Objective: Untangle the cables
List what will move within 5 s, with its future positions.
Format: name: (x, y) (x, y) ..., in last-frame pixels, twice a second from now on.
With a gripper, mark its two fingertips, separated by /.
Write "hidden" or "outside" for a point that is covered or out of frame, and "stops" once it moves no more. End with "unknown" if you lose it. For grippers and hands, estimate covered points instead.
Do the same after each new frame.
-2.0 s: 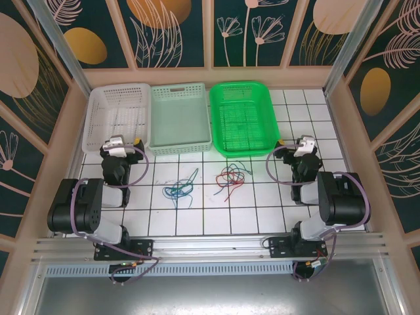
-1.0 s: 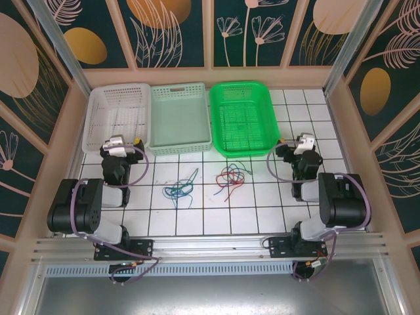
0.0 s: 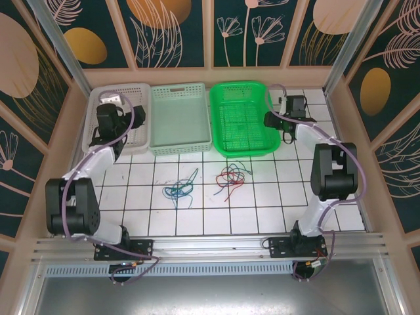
white plastic basket: (117, 118) (122, 118) (140, 115) (144, 116) stops
pale green plastic basket: (180, 118) (184, 117) (199, 117) (204, 117) stops
bright green plastic basket: (243, 119) (247, 117) (260, 116) (263, 116) stops
green cable: (237, 171) (237, 171) (237, 171) (237, 171) (237, 171) (237, 171) (238, 171) (236, 156) stops
blue cable: (228, 181) (228, 181) (228, 181) (228, 181) (228, 181) (228, 181) (228, 182) (230, 171) (239, 172) (242, 179) (240, 175)
red cable: (230, 181) (230, 181) (230, 181) (230, 181) (230, 181) (231, 181) (231, 182) (231, 171) stops
robot's left gripper: (124, 112)/(139, 108) (151, 125)/(160, 123) (167, 124)/(172, 123) (172, 126)/(183, 123) (158, 121)/(178, 117) (162, 130)/(181, 128) (163, 131)/(181, 128) (188, 125)/(207, 129) (211, 134)/(226, 141) (222, 141)/(232, 147) (227, 150)/(233, 153)
robot's right gripper: (268, 119)/(281, 120) (274, 124)/(279, 125) (283, 123)/(295, 125) (274, 122)/(290, 123) (255, 152)/(268, 151) (244, 168)/(255, 166) (246, 169)/(249, 168) (250, 152)/(250, 152) (245, 149)/(245, 149) (247, 153)/(248, 153) (249, 148)/(250, 148)

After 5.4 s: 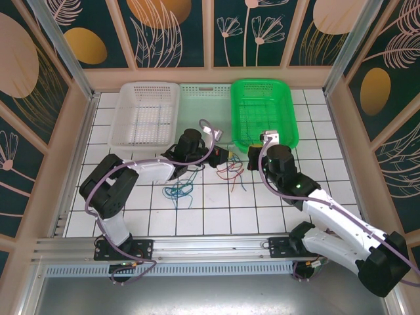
green cable: (236, 155) (238, 157) (239, 160) (243, 159) (245, 150) (248, 147) (249, 144) (251, 141) (252, 140) (253, 138) (253, 136)
blue cable: (239, 173) (240, 177) (241, 182) (241, 181) (241, 178) (242, 179) (243, 178) (244, 177) stops
robot's left gripper: (231, 154)/(231, 154) (226, 159)/(226, 159) (228, 166)/(228, 166) (232, 164)/(232, 164) (239, 154)/(239, 154) (240, 157)/(240, 157) (238, 157)/(238, 157) (241, 155)/(242, 155) stops
robot's right gripper: (251, 146)/(252, 146) (258, 145)/(259, 145) (268, 142)/(268, 142) (257, 138)/(271, 142) (246, 156)/(254, 155) (256, 153)/(271, 152) (249, 156)/(259, 153) (243, 166)/(253, 164) (245, 158)/(255, 156) (254, 154)/(254, 154) (257, 164)/(257, 164)

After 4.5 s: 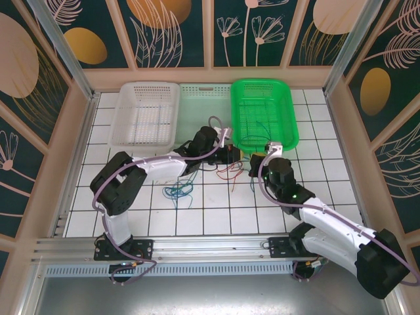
green cable: (253, 138) (253, 136) (250, 133) (246, 130) (246, 127) (248, 125) (238, 122) (220, 116) (203, 109) (183, 107) (161, 106)
blue cable: (247, 173) (245, 174) (243, 168) (241, 163) (241, 160) (241, 161) (243, 164) (244, 167) (246, 170) (245, 170) (241, 168)
robot's left gripper: (242, 155)/(242, 155) (242, 156)/(242, 156) (238, 146)/(239, 146) (232, 140)/(233, 140) (233, 140)/(233, 140) (238, 142)/(238, 142) (240, 143)/(240, 143) (233, 143)/(233, 143) (208, 129)/(209, 129) (156, 111)/(156, 111) (152, 119)/(152, 119)
robot's right gripper: (254, 154)/(254, 154) (257, 164)/(257, 164) (253, 157)/(262, 165) (250, 165)/(262, 170) (239, 168)/(252, 170) (236, 166)/(253, 167) (239, 160)/(249, 160) (247, 160)/(248, 160) (254, 166)/(255, 166) (249, 168)/(250, 168) (243, 168)/(243, 167)

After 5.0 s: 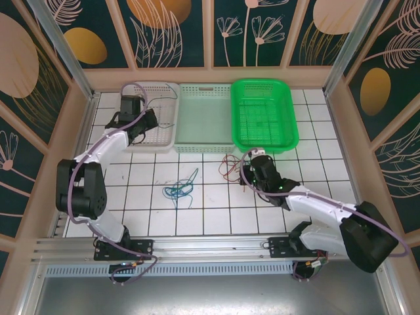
green cable: (161, 106) (158, 111) (157, 114) stops
blue cable: (241, 168) (240, 167) (239, 166) (238, 164) (234, 159) (232, 155) (233, 147) (241, 143) (244, 140) (239, 135) (227, 128)
robot's left gripper: (152, 119)/(152, 119) (150, 130)/(153, 128) (137, 126)/(157, 121) (178, 134)/(196, 139) (208, 143)/(218, 156) (224, 152)/(228, 159) (234, 158)/(234, 158) (250, 166)/(250, 166) (249, 167)/(251, 169) (219, 140)/(236, 152) (177, 135)/(201, 138)
robot's right gripper: (243, 167)/(243, 167) (240, 168)/(241, 168) (241, 162)/(241, 162) (236, 157)/(236, 157) (232, 144)/(232, 144) (228, 140)/(229, 141) (237, 129)/(238, 129) (246, 126)/(246, 127) (252, 126)/(252, 127) (239, 114)/(240, 114) (223, 103)/(223, 104)

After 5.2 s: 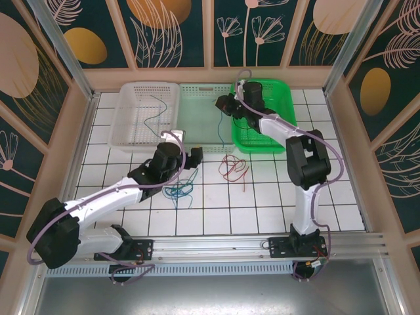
blue cable: (221, 125) (217, 118) (208, 117) (202, 113) stops
red cable: (234, 169) (234, 169) (234, 169) (234, 169) (233, 169) (231, 169) (229, 168) (223, 166) stops
robot's left gripper: (174, 144)/(197, 147) (177, 156)/(196, 160) (178, 160)/(196, 164) (183, 155)/(200, 159) (192, 151)/(209, 155) (195, 150)/(211, 154) (201, 151)/(215, 154) (202, 151)/(216, 155) (207, 151)/(219, 155) (216, 161)/(224, 169) (214, 171)/(217, 175)
robot's right gripper: (215, 102)/(216, 103) (212, 93)/(213, 93) (201, 97)/(211, 104) (211, 114)/(222, 116) (238, 162)/(247, 163) (241, 169)/(249, 170) (243, 172)/(252, 174) (243, 177)/(243, 177) (241, 166)/(251, 168) (247, 159)/(258, 163) (248, 161)/(260, 165)

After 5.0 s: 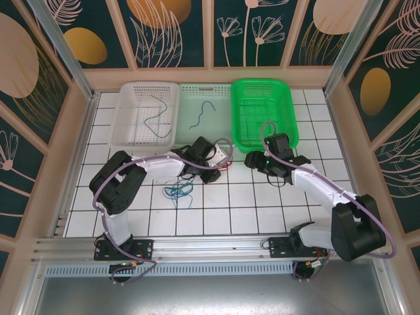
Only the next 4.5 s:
red cable: (221, 163) (227, 161) (232, 163) (236, 158) (238, 158) (240, 157) (246, 154) (253, 151) (253, 151) (254, 142)
robot's left gripper: (214, 170)/(217, 175) (224, 170)/(224, 170) (231, 174)/(231, 174) (237, 165)/(237, 165) (239, 165)/(239, 165) (240, 166)/(240, 166) (240, 167)/(240, 167) (230, 178)/(230, 178) (227, 181)/(228, 181) (223, 161)/(234, 168)
robot's right gripper: (248, 161)/(260, 165) (248, 163)/(260, 167) (246, 159)/(256, 164) (256, 155)/(268, 159) (253, 152)/(266, 153) (249, 149)/(261, 147) (260, 136)/(260, 136) (291, 124)/(291, 124) (290, 123)/(290, 123) (293, 113)/(293, 113)

